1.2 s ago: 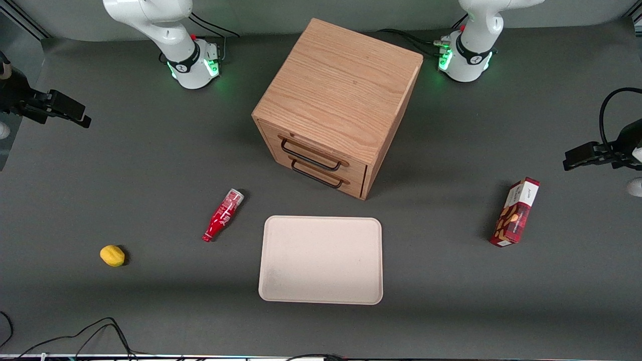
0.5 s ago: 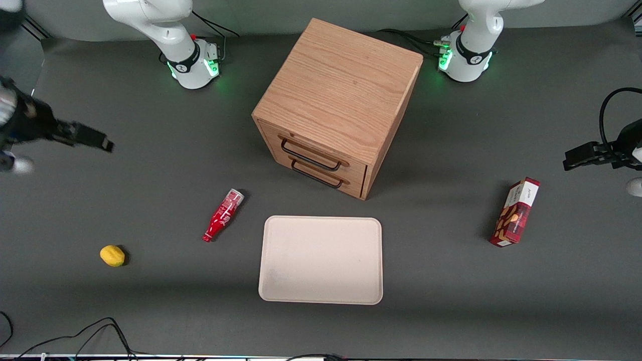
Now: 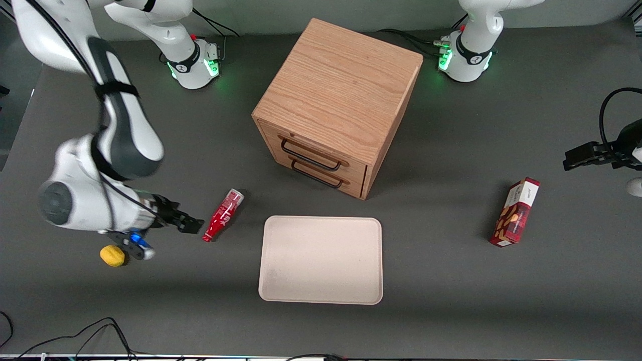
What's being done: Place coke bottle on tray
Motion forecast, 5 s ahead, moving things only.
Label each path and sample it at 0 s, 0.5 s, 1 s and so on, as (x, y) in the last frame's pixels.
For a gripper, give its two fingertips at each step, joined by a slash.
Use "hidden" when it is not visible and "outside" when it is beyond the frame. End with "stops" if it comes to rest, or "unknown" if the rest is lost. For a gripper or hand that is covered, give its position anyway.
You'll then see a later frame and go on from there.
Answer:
red coke bottle: (224, 215) (224, 215) (224, 215) (222, 216) (180, 213) (165, 217) (171, 227) (222, 244) (263, 256) (269, 254) (274, 255)
gripper: (179, 207)/(202, 223) (209, 214)/(229, 229) (214, 210)/(233, 223) (223, 211)/(235, 219) (181, 213)/(195, 219) (130, 195)/(148, 201) (175, 227)/(193, 230) (252, 252)/(266, 255) (259, 253)/(273, 255) (266, 251)/(280, 251) (268, 252)/(284, 253)

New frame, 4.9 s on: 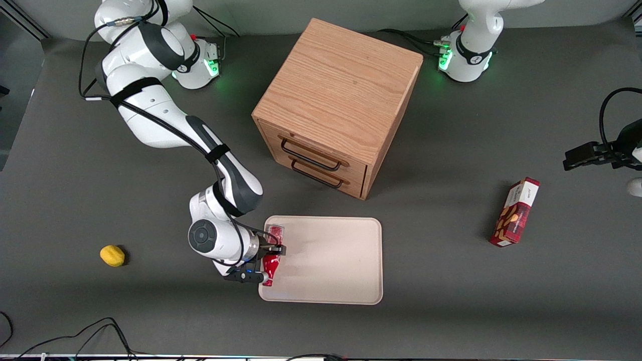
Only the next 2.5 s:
gripper: (269, 252)/(283, 253) (263, 254)/(287, 255) (263, 256)/(287, 257) (246, 264)/(275, 264) (144, 225)/(180, 228) (57, 134)/(97, 143)

